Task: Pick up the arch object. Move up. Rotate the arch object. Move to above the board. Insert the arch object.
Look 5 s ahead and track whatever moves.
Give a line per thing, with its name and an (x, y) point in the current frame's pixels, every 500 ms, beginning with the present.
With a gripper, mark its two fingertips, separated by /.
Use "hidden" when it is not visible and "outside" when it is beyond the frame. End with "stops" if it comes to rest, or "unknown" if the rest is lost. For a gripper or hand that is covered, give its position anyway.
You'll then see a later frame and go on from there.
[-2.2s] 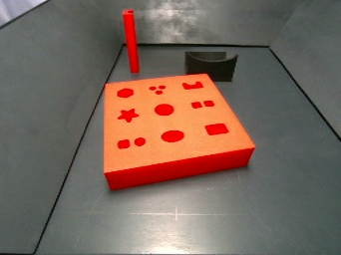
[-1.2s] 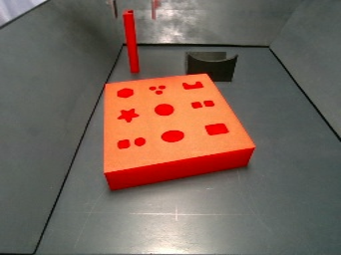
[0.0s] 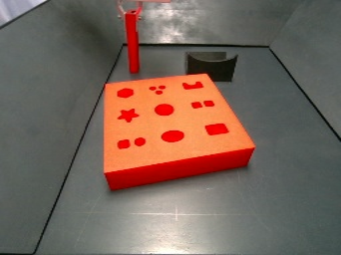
red arch peg: (133, 42) (132, 43) (131, 29) (140, 17) (147, 13) (148, 37) (148, 47) stops
gripper: (139, 31)/(125, 31) (139, 33)/(124, 32) (138, 17)/(123, 16) outside outside (157, 28)/(141, 27) (168, 33)/(134, 32) (167, 5)/(130, 5) (165, 4)/(130, 1) (162, 5)/(134, 0) (157, 7)/outside

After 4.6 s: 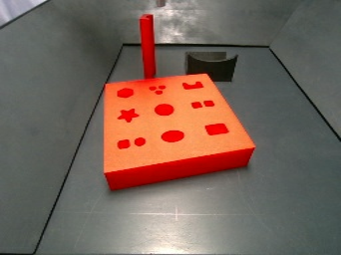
red arch peg: (148, 47) (148, 47) (148, 47) (148, 47) (148, 47) (149, 38) (146, 12) (144, 0) (147, 0) (150, 0) (154, 0)
gripper: (161, 6)/outside (156, 7)/outside (150, 8)/outside (146, 12)/(148, 2) (147, 35)/(149, 24) (148, 29)/(150, 24) outside outside outside outside outside

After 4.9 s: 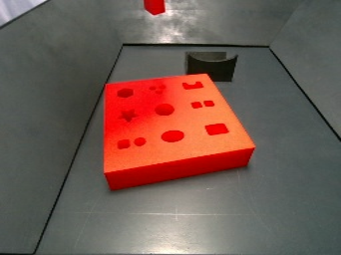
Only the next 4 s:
red arch peg: (152, 0) (159, 0) (163, 0) (160, 0) (164, 5) (177, 29) (190, 39) (198, 45) (202, 51)
gripper: outside outside outside outside outside (190, 16)/(169, 16) (203, 28)/(183, 29) (210, 33)/(191, 34) (214, 48)/(196, 48)

